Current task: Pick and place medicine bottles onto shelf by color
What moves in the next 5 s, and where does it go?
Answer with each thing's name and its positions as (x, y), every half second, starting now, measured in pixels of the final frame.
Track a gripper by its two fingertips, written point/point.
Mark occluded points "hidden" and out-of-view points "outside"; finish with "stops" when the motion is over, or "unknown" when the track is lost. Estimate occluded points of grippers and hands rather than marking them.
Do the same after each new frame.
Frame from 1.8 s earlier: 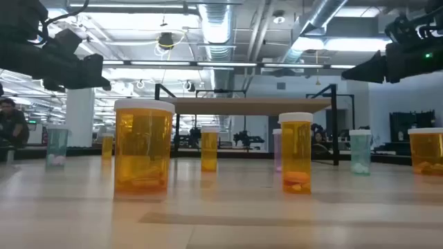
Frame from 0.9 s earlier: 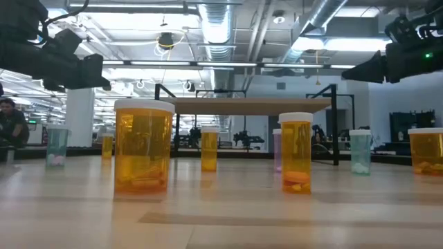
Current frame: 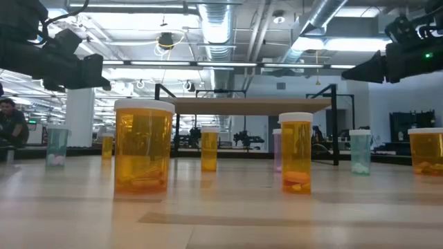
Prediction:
robot's left gripper: (109, 85)/(109, 85) (109, 85)/(109, 85) (109, 85)/(109, 85) (109, 85)/(109, 85) (109, 85)/(109, 85) (109, 85)/(109, 85) (111, 85)/(112, 85) (117, 77)/(117, 77) (115, 78)/(115, 78) (119, 96)/(120, 96) (126, 107)/(126, 107)

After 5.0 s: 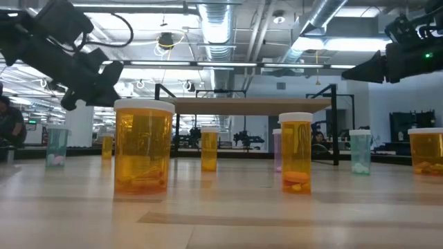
small amber pill bottle: (107, 147) (107, 147) (107, 147) (107, 147) (107, 147) (107, 147) (107, 147) (107, 147) (108, 146) (109, 144) (119, 118)
robot's left gripper: (126, 107)/(126, 107) (125, 105)/(132, 102) (118, 96)/(126, 94) (119, 116)/(126, 116) (112, 111)/(123, 112) (96, 123)/(115, 124) (104, 132)/(121, 134) (101, 140)/(118, 143) (106, 140)/(120, 141) (108, 140)/(116, 141) (114, 126)/(121, 127)

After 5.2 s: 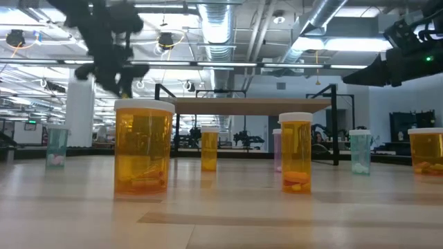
small amber pill bottle: (125, 101) (170, 61) (194, 81) (194, 93) (195, 96) stops
robot's left gripper: (123, 99)/(130, 99) (168, 58)/(173, 56) (193, 77)/(198, 76) (193, 90)/(198, 90) (193, 94)/(199, 93) (192, 96)/(198, 95) (190, 96)/(200, 95) (191, 77)/(201, 76) (189, 40)/(199, 36) (186, 55)/(196, 46) (183, 72)/(192, 60)

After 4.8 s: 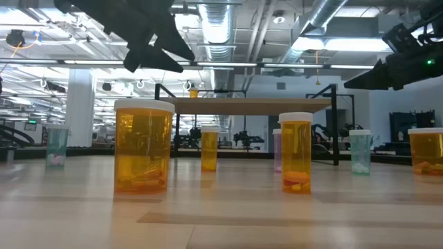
robot's left gripper: (183, 71)/(194, 61) (178, 78)/(187, 67) (196, 71)/(204, 61) (211, 35)/(218, 20) outside (212, 3)/outside (210, 13)/outside stops
robot's right gripper: (344, 86)/(346, 86) (344, 86)/(346, 86) (345, 89)/(347, 89) (345, 89)/(347, 89) (341, 71)/(345, 83) (341, 63)/(346, 79) (349, 23)/(345, 42) outside/(329, 17) (328, 37)/(333, 49) (360, 90)/(375, 96) (364, 109)/(383, 112)

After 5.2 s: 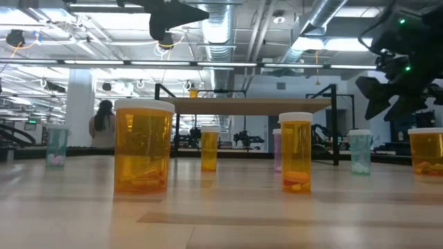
small pink pill bottle: hidden hidden hidden hidden (366, 152) (369, 147) (363, 115) (325, 61) (302, 78) (300, 96) (300, 96)
robot's right gripper: (364, 116)/(383, 117) (359, 128)/(378, 127) (354, 137)/(372, 134) (355, 145)/(373, 141) (357, 145)/(366, 143) (360, 141)/(368, 139) (357, 105)/(364, 105) (324, 54)/(329, 57) (297, 72)/(302, 73) (296, 94)/(301, 95) (296, 93)/(302, 94)

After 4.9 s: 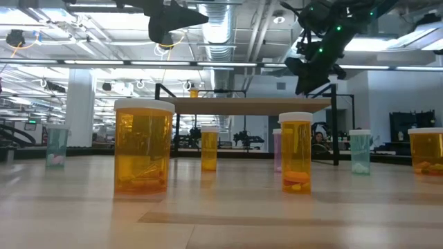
robot's left gripper: (209, 19)/outside (209, 20)/(214, 0) (209, 20)/(214, 0) (208, 20)/(214, 1) (209, 21)/(214, 1) (208, 24)/(214, 5) (206, 29)/(213, 10) (201, 45)/(207, 28) (199, 94)/(202, 84) (212, 126)/(216, 121) (209, 130)/(214, 127)
robot's right gripper: (296, 93)/(302, 94) (296, 93)/(302, 94) (291, 93)/(302, 94) (294, 89)/(306, 90) (315, 73)/(328, 74) (330, 49)/(337, 58) (330, 7)/(324, 23) (322, 33)/(315, 37) (315, 11)/(310, 20) stops

